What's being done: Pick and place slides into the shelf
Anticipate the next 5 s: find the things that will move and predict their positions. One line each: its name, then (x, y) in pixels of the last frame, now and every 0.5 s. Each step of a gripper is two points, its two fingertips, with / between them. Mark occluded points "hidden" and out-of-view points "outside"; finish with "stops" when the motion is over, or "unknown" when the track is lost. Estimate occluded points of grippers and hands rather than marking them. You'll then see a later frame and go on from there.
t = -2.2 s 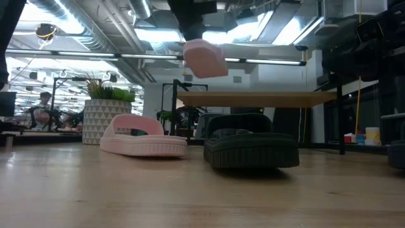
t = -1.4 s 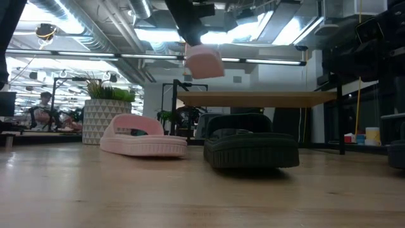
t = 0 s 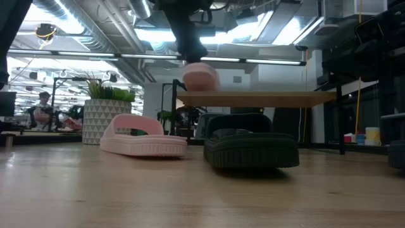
robot's left gripper: (200, 70)/(200, 70) (200, 71)/(200, 71) (200, 71)/(200, 71) (197, 76)/(197, 76) (197, 76)/(198, 77) (197, 75)/(198, 77) (197, 74)/(199, 78) (202, 63)/(203, 68) (190, 46)/(191, 50) (172, 43)/(174, 45) (169, 49)/(172, 51)

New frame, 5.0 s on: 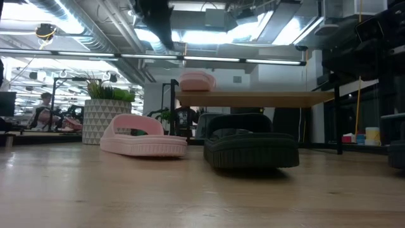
robot's left gripper: (169, 49)/(172, 51) (154, 68)/(159, 69) (151, 67)/(155, 66) (153, 70)/(156, 69) (158, 60)/(160, 59) (179, 58)/(180, 58) (174, 58)/(175, 58) (176, 56)/(177, 55) (168, 58)/(172, 58) (140, 89)/(145, 93) (142, 89)/(147, 93)
robot's right gripper: (324, 56)/(322, 57) (324, 51)/(322, 51) (324, 47)/(322, 48) (324, 46)/(322, 46) (324, 46)/(322, 46) (324, 44)/(322, 44) (323, 43)/(321, 44) (323, 43)/(321, 44) (323, 43)/(321, 44) (323, 43)/(321, 44) (320, 45)/(318, 46)

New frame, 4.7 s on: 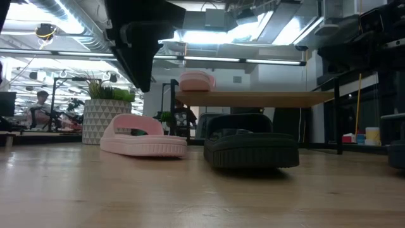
robot's left gripper: (140, 89)/(145, 93) (144, 91)/(149, 95) (141, 101)/(145, 105) (135, 108)/(138, 113) (133, 111)/(137, 116) (127, 119)/(130, 125) (126, 119)/(129, 124) (124, 117)/(126, 123) (126, 117)/(129, 122) stops

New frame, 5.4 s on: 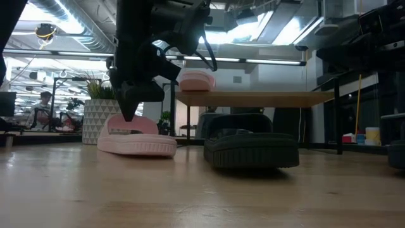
pink slide sandal: (136, 136) (153, 98) (169, 60) (169, 42) (190, 21) (220, 9) (243, 11) (248, 21) (248, 26) (250, 34) (250, 54)
robot's left gripper: (127, 120)/(127, 120) (139, 95)/(139, 95) (158, 55)/(158, 55) (168, 37)/(168, 37) (185, 14)/(185, 14) outside (240, 0)/(240, 0) (241, 14)/(241, 14) (240, 21)/(240, 21) (244, 27)/(244, 27) (245, 42)/(245, 42)
robot's right gripper: (319, 47)/(317, 48) (319, 47)/(317, 48) (319, 45)/(317, 46) (319, 45)/(317, 46) (319, 45)/(317, 46) (319, 44)/(317, 45) (319, 44)/(317, 45) (324, 36)/(323, 36) (327, 49)/(327, 49) (333, 30)/(333, 31) (334, 32)/(332, 33)

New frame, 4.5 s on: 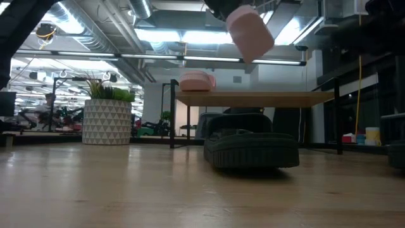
pink slide sandal: (250, 34) (250, 54) (249, 67) (243, 71) (240, 75) (236, 78) (233, 81) (231, 83) (229, 83) stops
robot's left gripper: (244, 27)/(244, 27) (245, 42)/(245, 42) (243, 56)/(243, 56) (237, 60)/(237, 60) (234, 63)/(234, 63) (230, 71)/(230, 71) (227, 74)/(227, 74) stops
robot's right gripper: (333, 30)/(333, 31) (334, 32)/(332, 33) (335, 37)/(333, 39) stops

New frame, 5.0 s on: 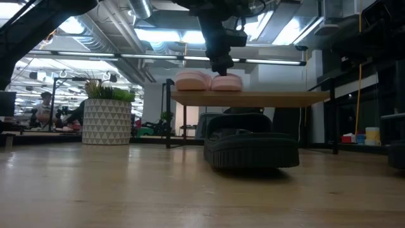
robot's left gripper: (224, 75)/(224, 75) (224, 74)/(225, 76) (227, 57)/(228, 60) (225, 25)/(226, 25) (248, 14)/(250, 13) (256, 14)/(259, 13) (205, 4)/(207, 2) (165, 23)/(165, 21) (142, 37)/(142, 35) (138, 40)/(138, 38) (136, 42)/(134, 40)
robot's right gripper: (335, 41)/(333, 42) (335, 40)/(333, 42) (335, 40)/(333, 42) (335, 41)/(333, 42) (335, 45)/(333, 46) (341, 40)/(339, 41) (343, 16)/(340, 18) outside outside outside (258, 12)/(258, 12)

